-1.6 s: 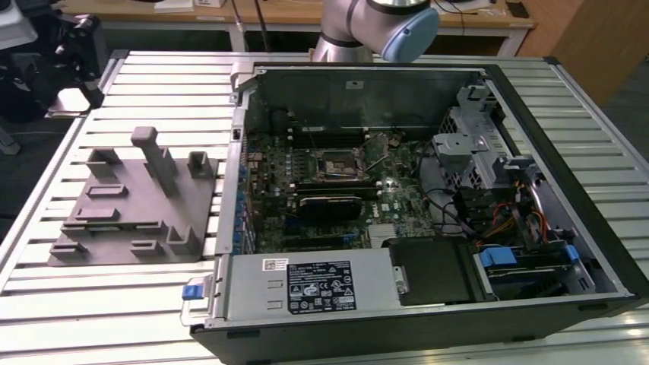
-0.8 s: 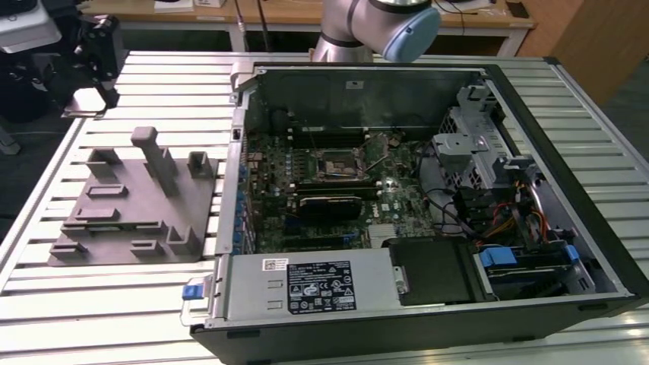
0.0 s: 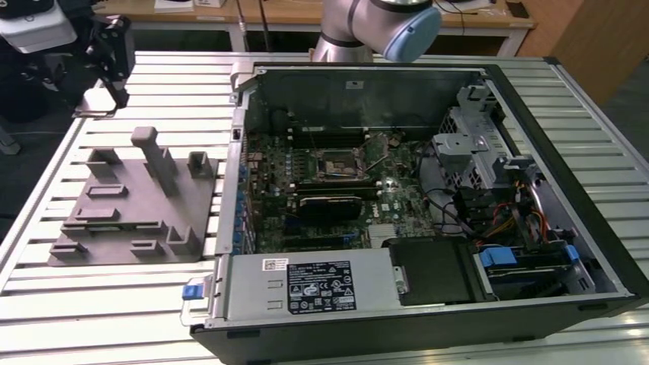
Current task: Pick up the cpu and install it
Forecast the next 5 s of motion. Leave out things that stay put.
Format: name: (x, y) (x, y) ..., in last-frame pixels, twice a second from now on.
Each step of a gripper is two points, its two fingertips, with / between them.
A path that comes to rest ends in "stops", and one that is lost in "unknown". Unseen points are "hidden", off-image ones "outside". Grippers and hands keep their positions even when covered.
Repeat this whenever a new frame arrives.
silver square CPU: (96, 101) (104, 101) (111, 101) (119, 101) (126, 100) (133, 100) (140, 100) (146, 99) (156, 99) (164, 99) (171, 99)
gripper: (127, 111)/(88, 111) (134, 111)/(96, 111) (141, 110)/(103, 111) (148, 110)/(110, 111) (155, 110)/(117, 111) (162, 110)/(124, 111) (168, 110)/(130, 111) (175, 110)/(137, 111) (182, 110)/(145, 111) (190, 110)/(153, 111) (197, 110)/(160, 111)

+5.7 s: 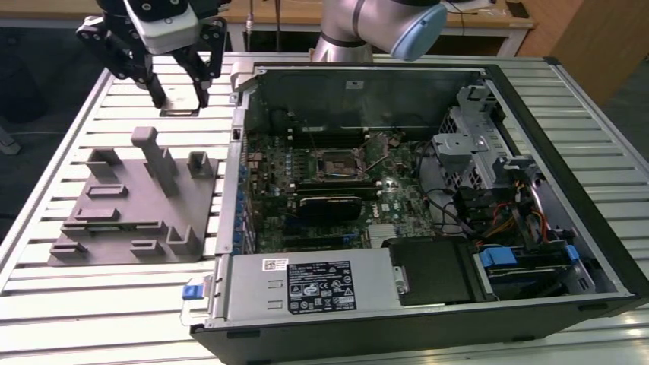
silver square CPU: (180, 99) (187, 99) (194, 99) (202, 100) (209, 100) (217, 100) (224, 100) (233, 100) (242, 100) (250, 100) (258, 100)
gripper: (207, 110)/(170, 111) (212, 110)/(176, 111) (218, 110)/(182, 110) (225, 110)/(188, 110) (231, 110)/(195, 110) (240, 110)/(203, 110) (249, 110)/(212, 110) (257, 110)/(221, 110) (265, 110)/(229, 110) (272, 110)/(236, 110) (280, 110)/(244, 110)

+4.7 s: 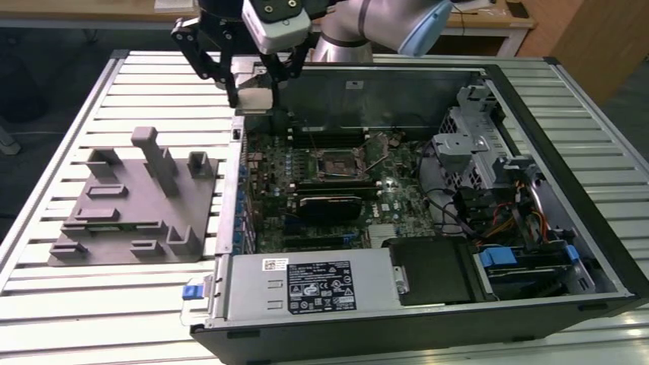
silver square CPU: (253, 100) (262, 100) (270, 100) (277, 100) (284, 100) (292, 100) (300, 100) (309, 100) (316, 100) (324, 100) (329, 101)
gripper: (275, 110)/(240, 110) (283, 110)/(247, 110) (290, 110)/(255, 110) (298, 110)/(263, 110) (305, 110)/(270, 110) (313, 110)/(278, 110) (320, 110)/(285, 110) (327, 110)/(292, 110) (334, 109)/(299, 110) (341, 109)/(307, 110) (348, 109)/(314, 110)

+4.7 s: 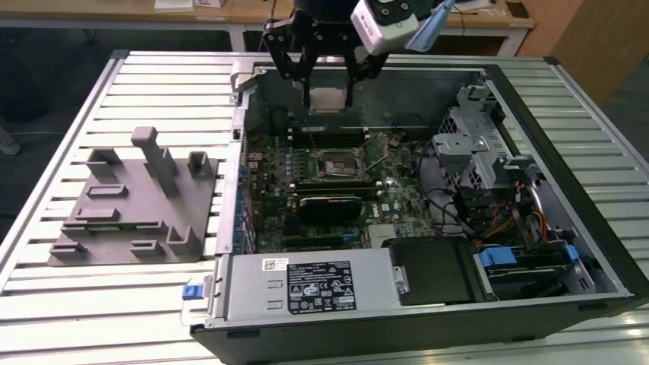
silver square CPU: (327, 100) (330, 101) (334, 102) (338, 103) (342, 104) (342, 109) (342, 115) (342, 120) (341, 125) (341, 130) (341, 133)
gripper: (344, 109)/(309, 110) (351, 109)/(317, 110) (358, 109)/(324, 110) (360, 109)/(326, 110) (360, 111)/(326, 112) (359, 117)/(326, 117) (358, 122)/(325, 123) (357, 127)/(325, 128) (357, 132)/(325, 133) (356, 137)/(325, 137) (355, 141)/(324, 142)

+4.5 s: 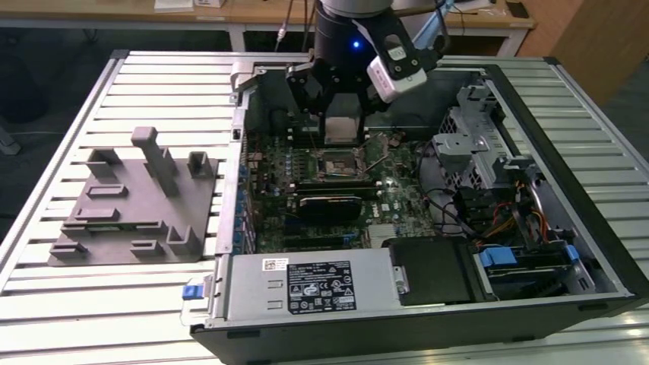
silver square CPU: (341, 130) (341, 133) (341, 137) (341, 141) (342, 143) (343, 145) (344, 146) (346, 148) stops
gripper: (356, 137)/(325, 137) (355, 141)/(324, 142) (355, 146)/(324, 146) (354, 149)/(324, 149) (355, 150)/(326, 151) (356, 151)/(328, 151) (358, 152)/(330, 153) stops

